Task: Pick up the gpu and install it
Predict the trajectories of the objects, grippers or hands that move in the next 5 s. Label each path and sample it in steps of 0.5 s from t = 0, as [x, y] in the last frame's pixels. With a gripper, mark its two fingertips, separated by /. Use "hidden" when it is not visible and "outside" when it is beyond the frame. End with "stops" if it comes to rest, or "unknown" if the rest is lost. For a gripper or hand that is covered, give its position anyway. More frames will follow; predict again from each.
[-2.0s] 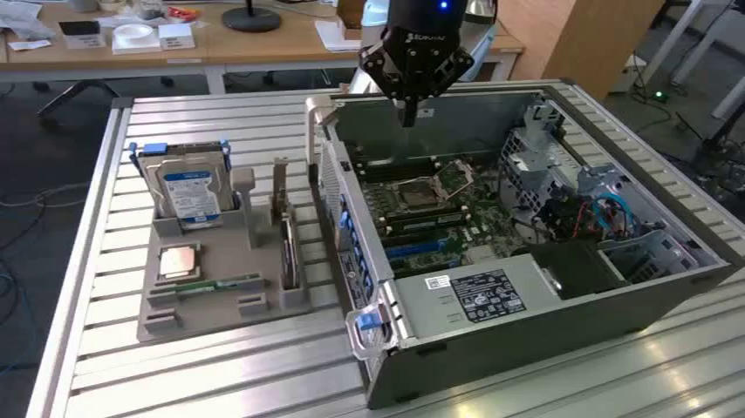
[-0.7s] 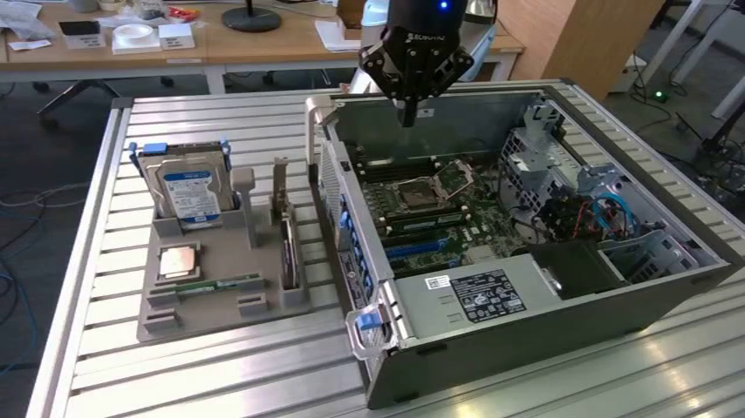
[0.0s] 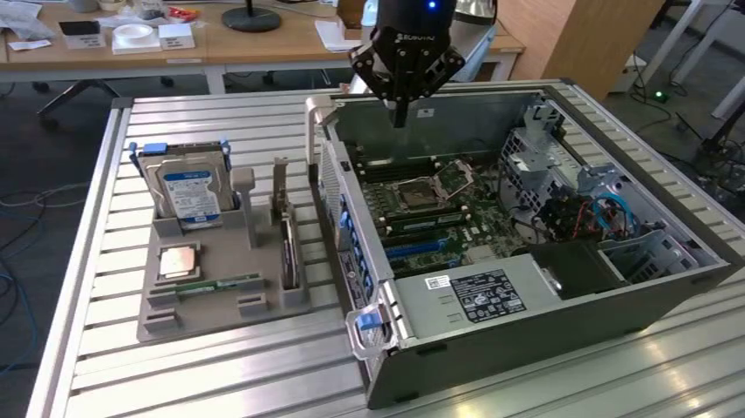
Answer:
black two-finger gripper: [396, 127]/[402, 127] [388, 127]/[394, 127] [381, 128]/[386, 128] [375, 128]/[381, 128] [370, 128]/[376, 128] [367, 129]/[373, 129] [365, 129]/[371, 129] [363, 129]/[369, 129] [361, 129]/[367, 129] [358, 129]/[364, 129] [355, 130]/[360, 130]

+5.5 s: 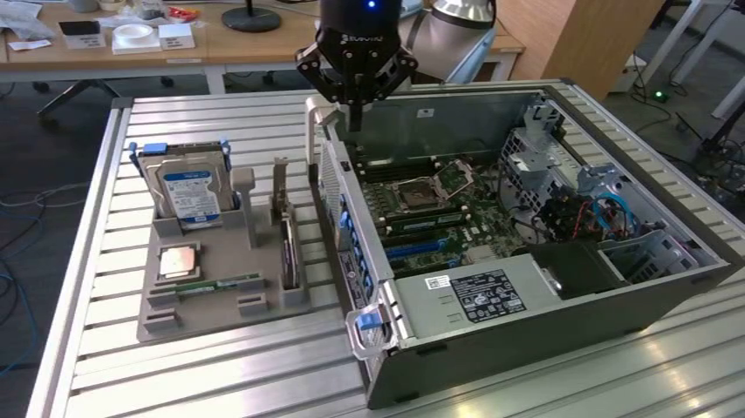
black two-finger gripper: [352, 130]/[357, 130] [349, 130]/[355, 130] [347, 131]/[353, 131] [345, 131]/[351, 131] [343, 131]/[349, 131] [340, 132]/[345, 132] [337, 132]/[343, 132] stops

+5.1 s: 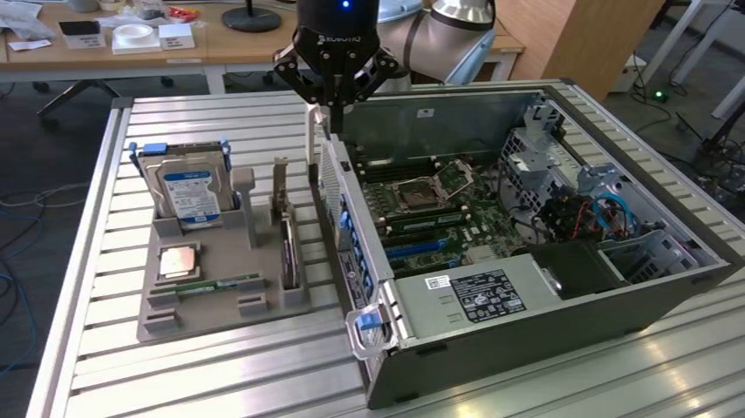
black two-finger gripper: [333, 132]/[340, 132] [333, 132]/[340, 132] [332, 132]/[338, 132] [324, 134]/[330, 134] [315, 135]/[321, 135] [305, 136]/[312, 136] [296, 137]/[303, 137] [287, 137]/[294, 137] [279, 138]/[286, 138] stops

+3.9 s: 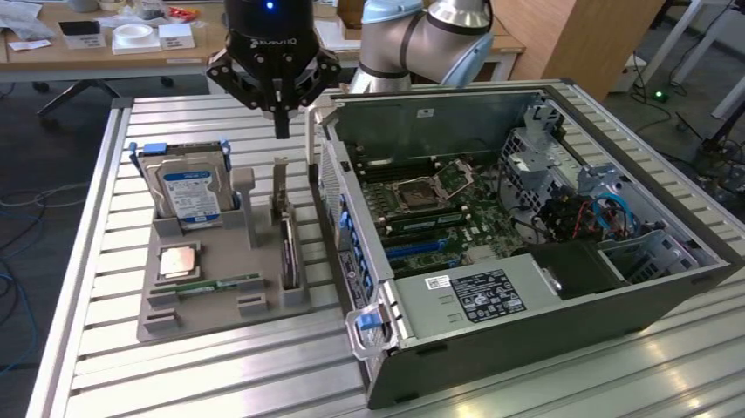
black two-finger gripper: [279, 138]/[286, 138] [279, 138]/[286, 138] [278, 138]/[285, 138] [277, 139]/[284, 139] [277, 142]/[284, 142] [276, 146]/[283, 146] [274, 152]/[281, 152] [273, 158]/[280, 158] [273, 162]/[280, 162] stops

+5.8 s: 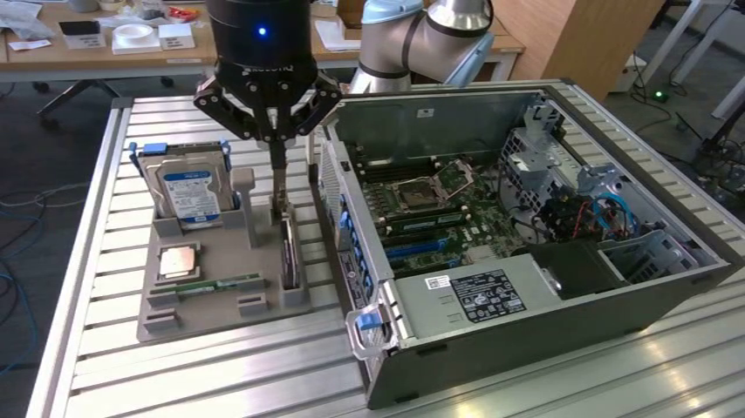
black two-finger gripper: [276, 168]/[283, 168] [278, 169]/[285, 169] [279, 170]/[286, 170] [280, 171]/[288, 171] [280, 172]/[288, 172] [279, 173]/[289, 173] [278, 174]/[289, 174] [277, 175]/[290, 175] [273, 176]/[294, 175] [268, 176]/[299, 174] [267, 178]/[300, 176]

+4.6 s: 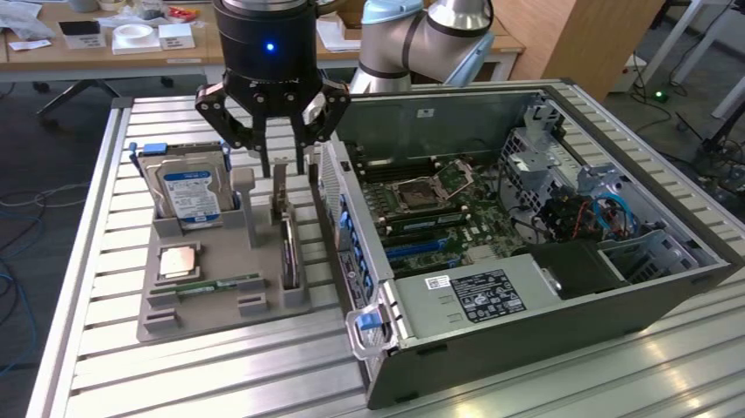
black two-finger gripper: [267, 176]/[300, 174] [267, 179]/[300, 176] [267, 182]/[300, 180] [267, 183]/[300, 181] [264, 184]/[298, 181] [264, 185]/[298, 183] [265, 188]/[298, 185] stops

